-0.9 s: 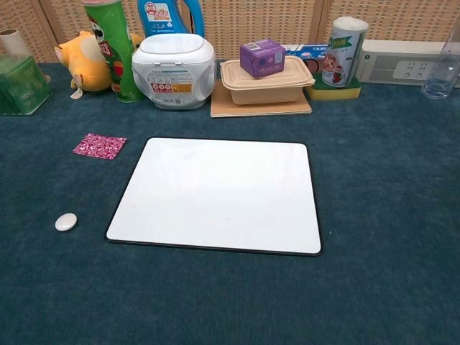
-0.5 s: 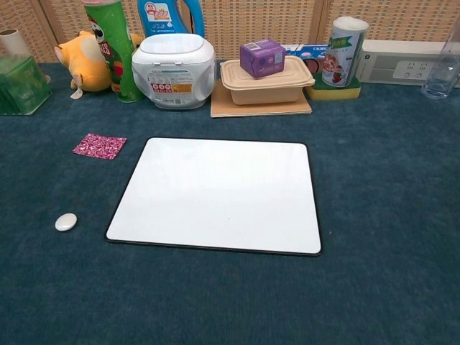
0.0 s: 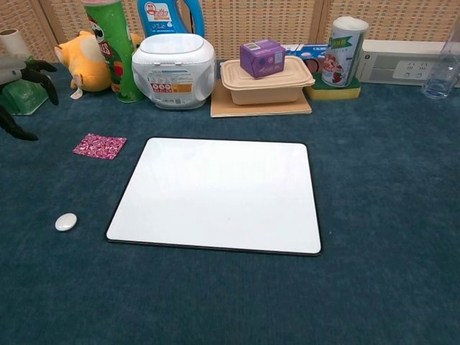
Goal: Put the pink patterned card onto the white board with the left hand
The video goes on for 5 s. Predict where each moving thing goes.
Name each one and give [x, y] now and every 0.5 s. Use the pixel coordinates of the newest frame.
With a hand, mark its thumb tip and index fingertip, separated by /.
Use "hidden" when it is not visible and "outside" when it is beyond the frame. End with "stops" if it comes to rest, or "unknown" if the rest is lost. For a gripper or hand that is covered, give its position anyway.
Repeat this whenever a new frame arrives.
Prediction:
pink patterned card: [100, 146] [100, 146] [100, 146] [100, 146] [100, 146] [100, 147] [98, 147] [106, 142] [160, 140] [199, 160] [223, 172]
left robot hand: [36, 138]/[56, 103] [68, 146]/[88, 115] [82, 153]/[102, 124] [87, 158]/[106, 129] [89, 159]/[108, 132] [90, 160]/[106, 136] [88, 160]/[103, 136] [94, 154]/[111, 131] [146, 153]/[165, 129] [182, 177]/[210, 141] [200, 189]/[245, 131]

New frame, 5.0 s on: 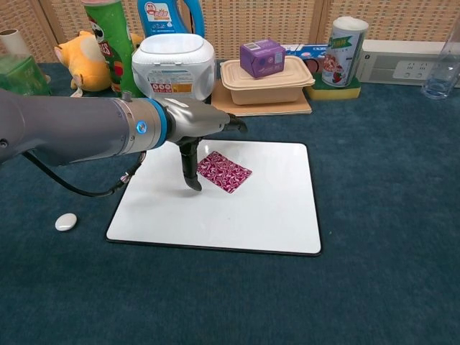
round white magnet: [66, 222] [66, 222] [66, 222] [66, 222] [66, 222] [66, 222] [63, 221] [117, 175] [206, 160] [214, 167] [216, 169]
left robot hand: [200, 189]/[245, 131] [158, 187]/[210, 130] [61, 230]/[110, 188] [50, 238]/[92, 201] [52, 239]/[82, 211] [56, 240]/[79, 214] [58, 233]/[73, 215] [112, 186]/[126, 168] [203, 169]/[215, 153] [210, 175]/[223, 160] [212, 171]/[249, 122]

